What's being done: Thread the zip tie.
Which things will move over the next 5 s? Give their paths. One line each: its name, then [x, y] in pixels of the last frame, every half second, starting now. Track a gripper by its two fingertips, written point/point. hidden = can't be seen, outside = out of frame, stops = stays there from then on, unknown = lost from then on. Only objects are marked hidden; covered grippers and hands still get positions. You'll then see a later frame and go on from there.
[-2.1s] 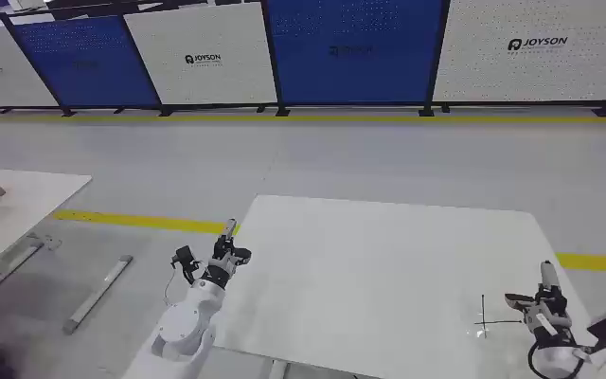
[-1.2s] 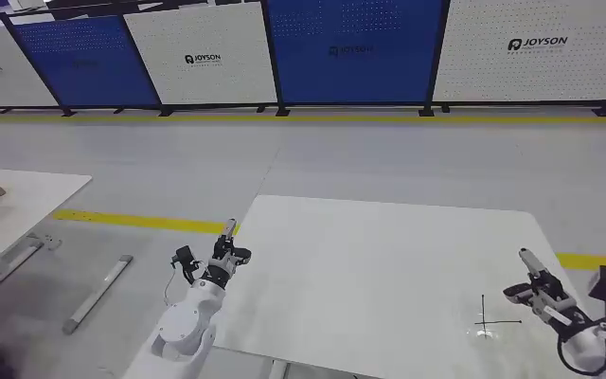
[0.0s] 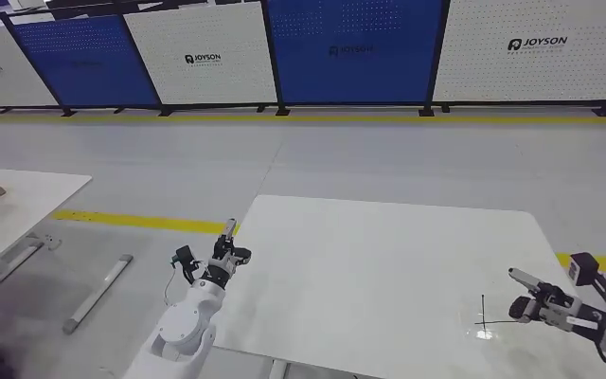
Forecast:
robot's right gripper: [511, 270]/[510, 307] [530, 275]/[522, 311] [519, 271]/[517, 309] [519, 271]/[517, 309] [519, 271]/[517, 309] [543, 281]/[537, 317] [548, 298]/[542, 325] [545, 300]/[541, 326] [541, 305]/[539, 330] [522, 304]/[528, 329] [514, 304]/[520, 326]

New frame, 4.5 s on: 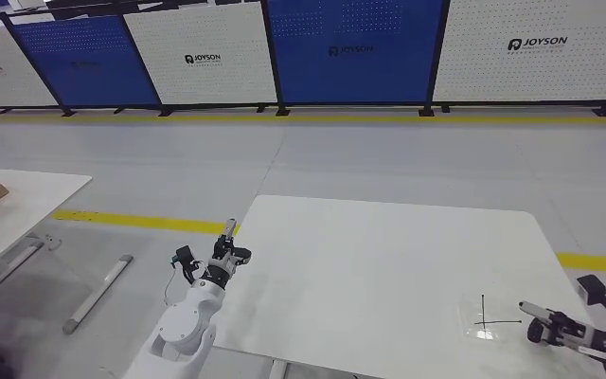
black zip tie: [498, 322] [498, 322] [498, 322] [498, 322] [498, 322] [498, 322] [502, 320] [507, 318] [510, 314] [508, 302] [505, 290]
robot's right gripper: [522, 304]/[528, 329] [514, 304]/[520, 326] [509, 309]/[515, 325] [512, 315]/[517, 328] [512, 317]/[516, 326] [512, 317]/[514, 323] [513, 317]/[514, 318] [528, 316]/[528, 317] [532, 314]/[532, 314] [541, 292]/[540, 292] [526, 281]/[526, 281]

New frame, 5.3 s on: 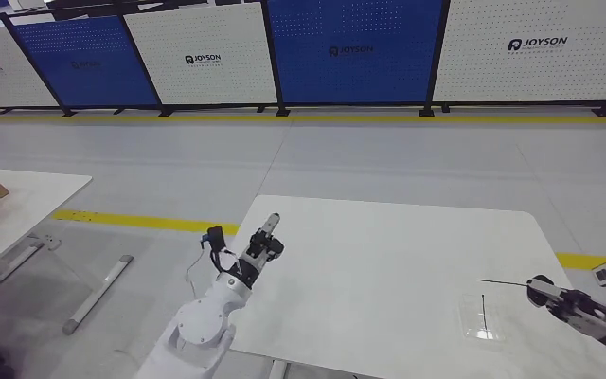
black zip tie: [504, 282] [473, 283] [443, 283] [420, 280] [403, 281] [390, 276] [384, 274] [384, 274] [384, 274] [384, 275] [376, 269]
robot's left gripper: [275, 239]/[276, 212] [300, 261]/[316, 240] [329, 284]/[338, 260] [340, 292]/[351, 268] [358, 298]/[370, 273] [370, 284]/[374, 252] [374, 281]/[379, 250] [377, 286]/[384, 257] [388, 274]/[390, 265] [391, 269]/[391, 269] [389, 270]/[390, 270]
robot's right gripper: [526, 281]/[526, 281] [520, 279]/[520, 279] [440, 279]/[440, 279] [432, 277]/[432, 277] [421, 280]/[421, 280] [400, 273]/[400, 273] [400, 273]/[400, 273] stops

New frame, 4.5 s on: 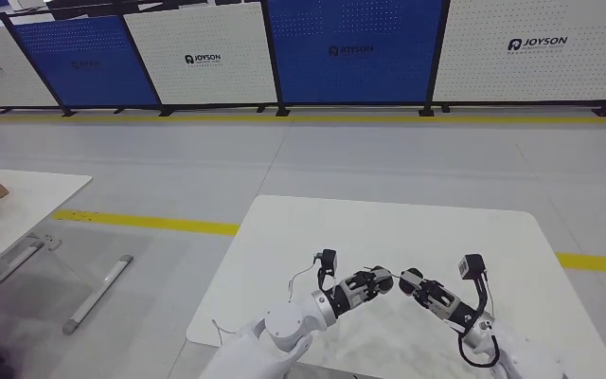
black zip tie: [384, 275] [376, 269] [368, 263] [363, 249] [370, 235] [348, 236] [351, 244] [358, 262] [351, 271] [347, 248] [347, 246]
robot's left gripper: [391, 269]/[391, 269] [389, 270]/[390, 270] [366, 260]/[366, 260] [368, 245]/[368, 244] [376, 228]/[376, 228] [352, 229]/[352, 229] [356, 239]/[356, 239] [363, 257]/[363, 257] [356, 266]/[356, 266] [354, 239]/[354, 239] [349, 235]/[349, 235]
robot's right gripper: [400, 273]/[400, 273] [404, 270]/[402, 276] [451, 267]/[431, 286] stops

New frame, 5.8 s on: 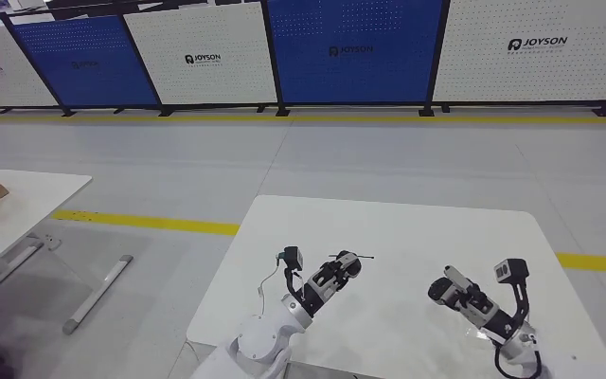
robot's right gripper: [448, 268]/[431, 284] [460, 275]/[479, 292] [461, 288]/[487, 301] [465, 303]/[501, 316] [464, 307]/[503, 321] [465, 298]/[508, 316] [462, 297]/[511, 316] [458, 293]/[506, 311] [463, 300]/[491, 312] [471, 308]/[498, 319] [471, 309]/[493, 317]

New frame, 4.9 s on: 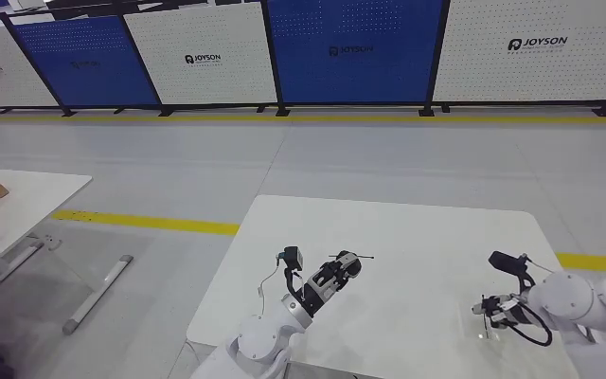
black zip tie: [485, 316] [485, 316] [482, 312] [491, 317] [499, 315] [510, 292] [517, 278] [516, 280] [516, 280] [516, 280] [504, 256]
robot's right gripper: [471, 310]/[492, 318] [469, 307]/[489, 314] [477, 310]/[477, 310] [486, 313]/[487, 314] [498, 305]/[498, 305] [499, 286]/[500, 286] [518, 270]/[518, 270] [518, 270]/[518, 270] [518, 270]/[518, 270] [518, 270]/[518, 270] [506, 246]/[506, 246]

